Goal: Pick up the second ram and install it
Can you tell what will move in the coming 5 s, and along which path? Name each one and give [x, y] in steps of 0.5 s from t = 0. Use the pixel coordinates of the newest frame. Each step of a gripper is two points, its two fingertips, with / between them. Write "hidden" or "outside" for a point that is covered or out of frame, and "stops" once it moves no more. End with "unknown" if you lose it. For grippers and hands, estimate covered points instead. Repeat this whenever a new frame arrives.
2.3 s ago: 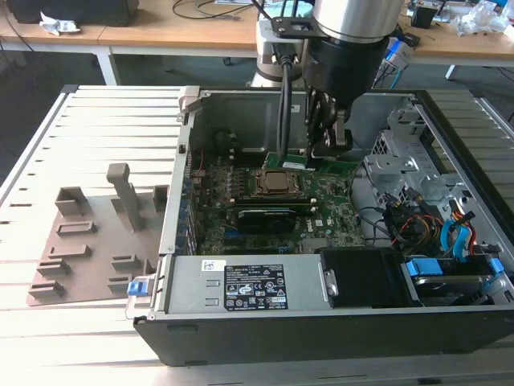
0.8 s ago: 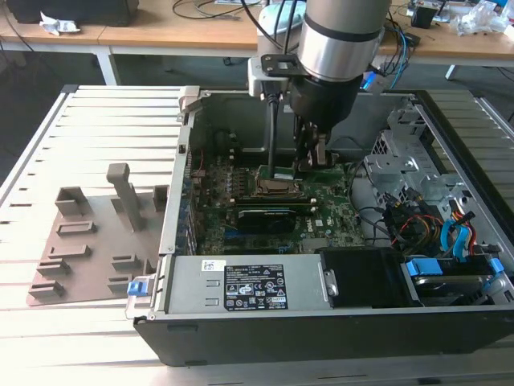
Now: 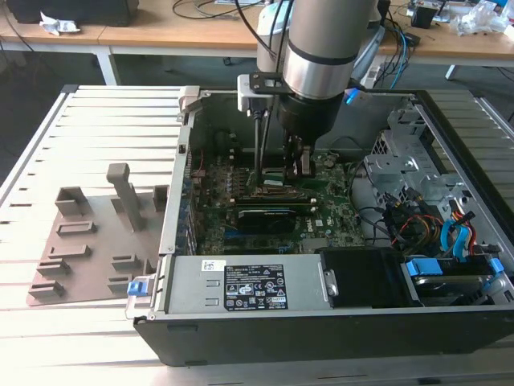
green RAM stick: [289, 182] [284, 187] [280, 190] [278, 192] [278, 193] [276, 194] stops
gripper: [290, 180]/[290, 182] [284, 184]/[284, 186] [279, 188]/[279, 189] [278, 190]/[278, 192] [277, 191]/[277, 192] stops

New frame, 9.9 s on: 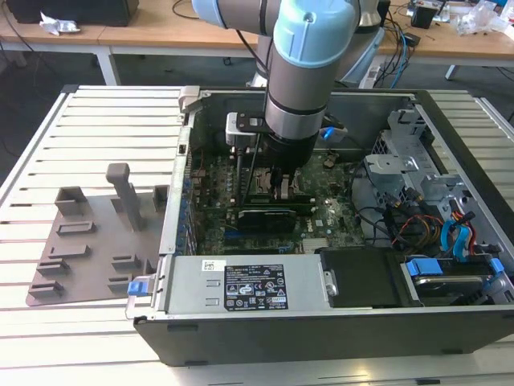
gripper: [274, 198]/[274, 203] [275, 186]/[275, 191] [276, 178]/[276, 178] [294, 183]/[294, 183] [299, 188]/[299, 188] [300, 193]/[300, 193] [301, 192]/[301, 192] [301, 193]/[301, 193] [300, 196]/[300, 196] [296, 191]/[296, 191] [267, 193]/[267, 193]

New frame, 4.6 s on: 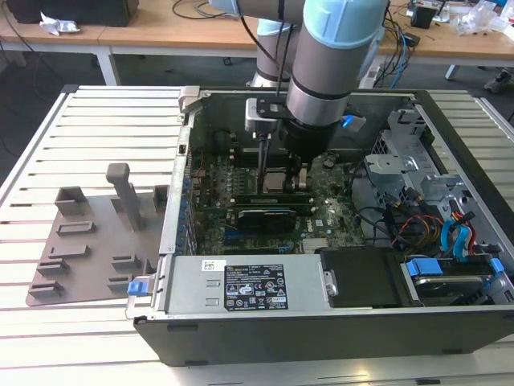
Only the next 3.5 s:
gripper: [291, 191]/[291, 192] [261, 194]/[261, 194] [254, 194]/[254, 194] [253, 196]/[253, 196] [253, 188]/[253, 188] [265, 186]/[265, 186] [271, 183]/[271, 183] [272, 182]/[272, 182]

